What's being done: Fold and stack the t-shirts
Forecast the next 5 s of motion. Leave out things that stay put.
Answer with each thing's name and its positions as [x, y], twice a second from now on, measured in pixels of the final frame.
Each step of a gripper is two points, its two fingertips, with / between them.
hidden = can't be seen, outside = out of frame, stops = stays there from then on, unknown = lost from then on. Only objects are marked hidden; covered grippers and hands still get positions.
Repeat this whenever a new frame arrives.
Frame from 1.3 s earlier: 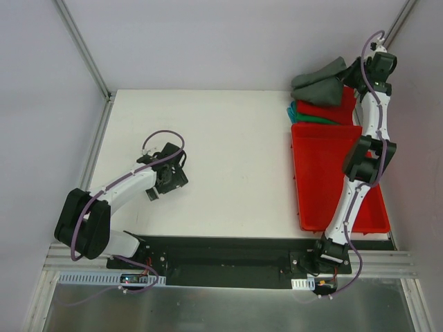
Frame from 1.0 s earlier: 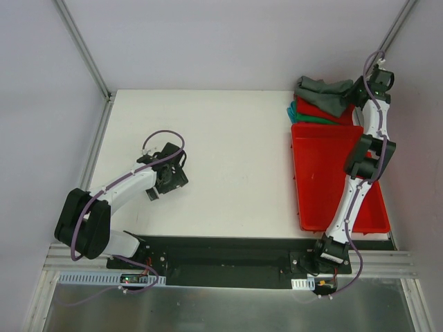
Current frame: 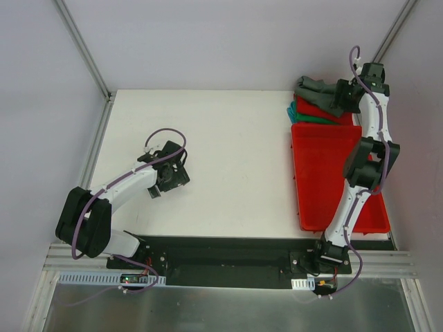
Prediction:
robot's left gripper: [161, 193]/[183, 183] [162, 192]/[183, 183] [162, 191]/[184, 182] [163, 190]/[184, 181] [163, 189]/[185, 180] [165, 173]/[187, 164] [164, 166]/[186, 157] [166, 166]/[188, 157] [166, 163]/[188, 155] [166, 166]/[187, 158] [165, 170]/[186, 162]
robot's right gripper: [332, 107]/[345, 110] [331, 111]/[343, 113] [340, 110]/[341, 110] [351, 109]/[351, 110] [346, 109]/[356, 110] [324, 88]/[345, 92] [314, 83]/[331, 91] [310, 87]/[326, 95] [318, 66]/[333, 76] [313, 67]/[332, 72] [302, 83]/[318, 79]

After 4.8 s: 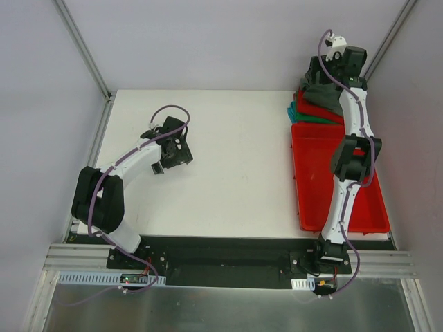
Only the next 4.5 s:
dark grey t-shirt: [330, 95] [331, 93] [331, 94] [327, 96] [324, 99] stops
robot's left gripper: [165, 170]/[186, 162] [164, 170]/[186, 162] [163, 171]/[185, 163] [164, 171]/[185, 163] [165, 172]/[186, 164] [165, 172]/[186, 164] [165, 172]/[186, 164] [165, 170]/[186, 162] [151, 174]/[173, 164] [151, 193]/[172, 182]
robot's right gripper: [307, 74]/[325, 71] [301, 97]/[313, 93] [307, 94]/[307, 94] [307, 91]/[308, 90] [294, 111]/[308, 103] [317, 90]/[339, 93] [315, 110]/[335, 110] [315, 109]/[335, 107] [329, 130]/[355, 136] [306, 186]/[327, 194]

